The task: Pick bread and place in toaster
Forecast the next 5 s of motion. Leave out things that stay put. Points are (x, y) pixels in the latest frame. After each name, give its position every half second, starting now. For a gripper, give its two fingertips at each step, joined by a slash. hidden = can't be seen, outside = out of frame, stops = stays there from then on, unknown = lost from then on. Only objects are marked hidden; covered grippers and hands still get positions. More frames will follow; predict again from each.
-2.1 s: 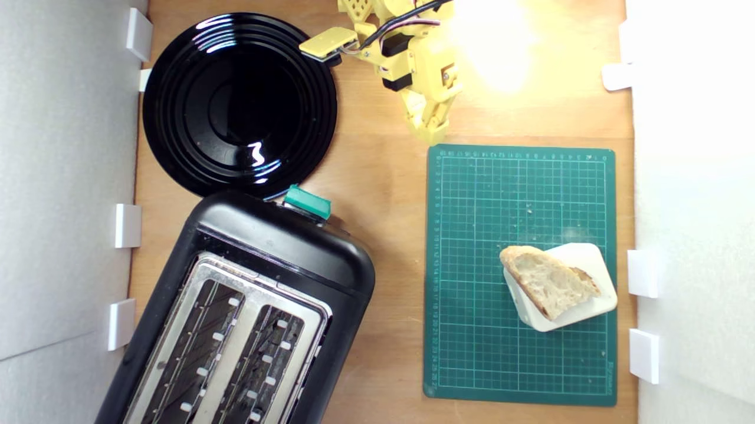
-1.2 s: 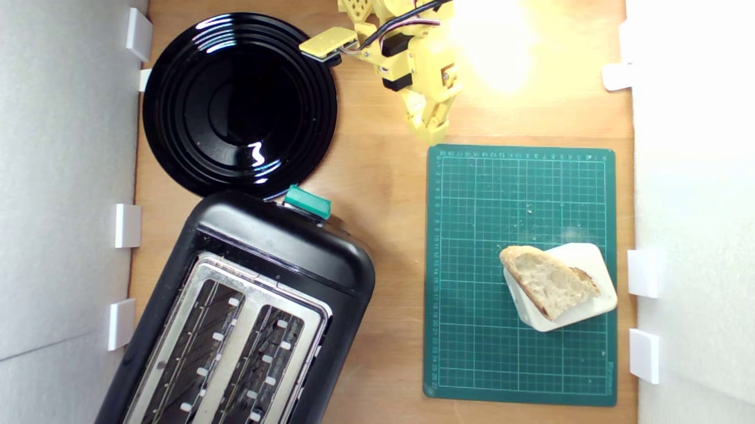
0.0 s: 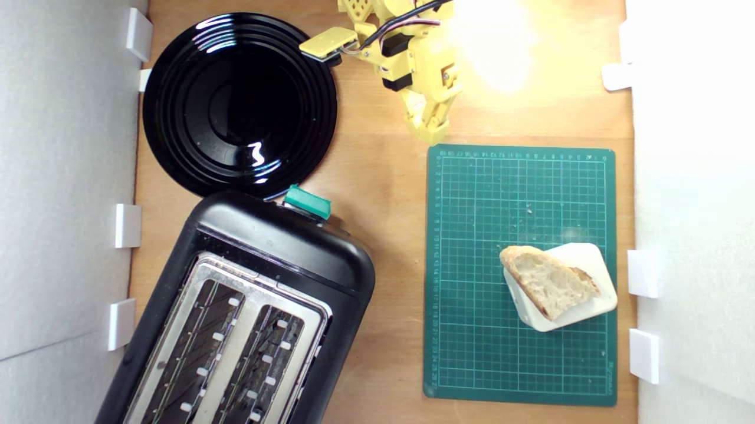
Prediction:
yellow robot gripper: (428, 138)/(435, 139) (429, 139)/(436, 140) (431, 142)/(438, 144) (439, 152)/(446, 154) (451, 165)/(459, 168) (464, 179)/(472, 182) (460, 197)/(468, 201) (471, 214)/(486, 221) (481, 220)/(510, 233) (485, 228)/(524, 245) (495, 238)/(534, 255)

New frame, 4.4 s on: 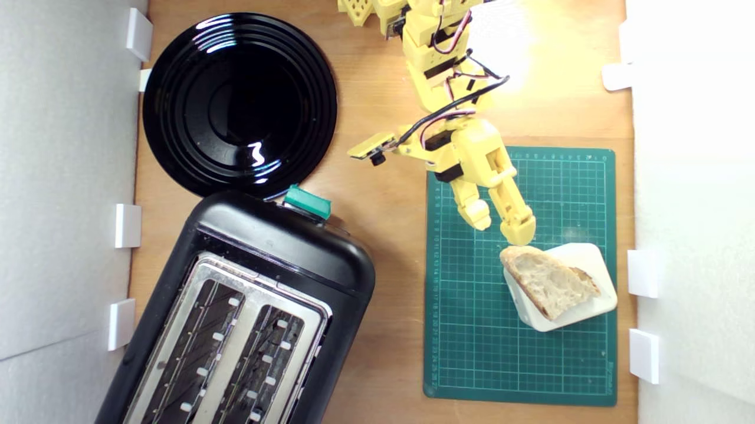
slice of bread: (549, 281) (549, 281) (549, 281) (550, 282) (554, 285) (559, 287) (559, 287) (573, 287) (589, 286) (564, 289) (475, 294)
yellow robot gripper: (484, 226)/(521, 243) (493, 236)/(532, 253) (502, 245)/(543, 263) (508, 252)/(549, 271) (514, 255)/(543, 269) (519, 258)/(539, 269) (519, 258)/(539, 269) (527, 253)/(551, 261) (538, 247)/(566, 251) (513, 241)/(548, 244) (436, 236)/(481, 240)

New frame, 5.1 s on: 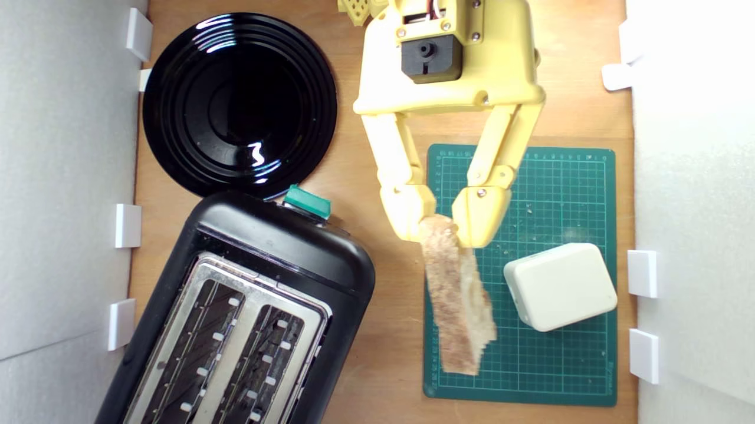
slice of bread: (458, 296) (366, 272) (274, 248) (216, 250) (207, 272) (205, 288) (197, 297) (204, 315) (208, 327) stops
yellow robot gripper: (421, 234)/(467, 239) (344, 210)/(387, 223) (267, 186)/(306, 208) (215, 194)/(252, 218) (204, 223)/(239, 246) (199, 241)/(233, 264) (190, 253)/(224, 277) (194, 276)/(228, 297) (196, 293)/(230, 314) (195, 295)/(231, 316) (187, 287)/(243, 316)

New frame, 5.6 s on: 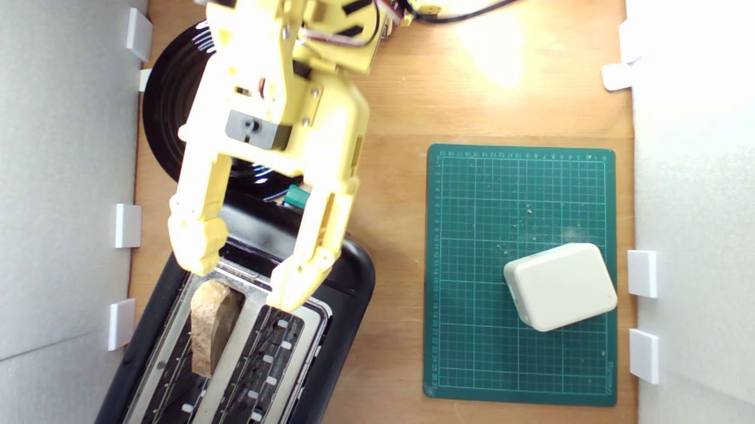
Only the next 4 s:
yellow robot gripper: (203, 270)/(280, 305) (410, 209)/(485, 200) (482, 179)/(534, 164) (465, 168)/(478, 173) (446, 155)/(456, 158) (436, 149)/(444, 151) stops

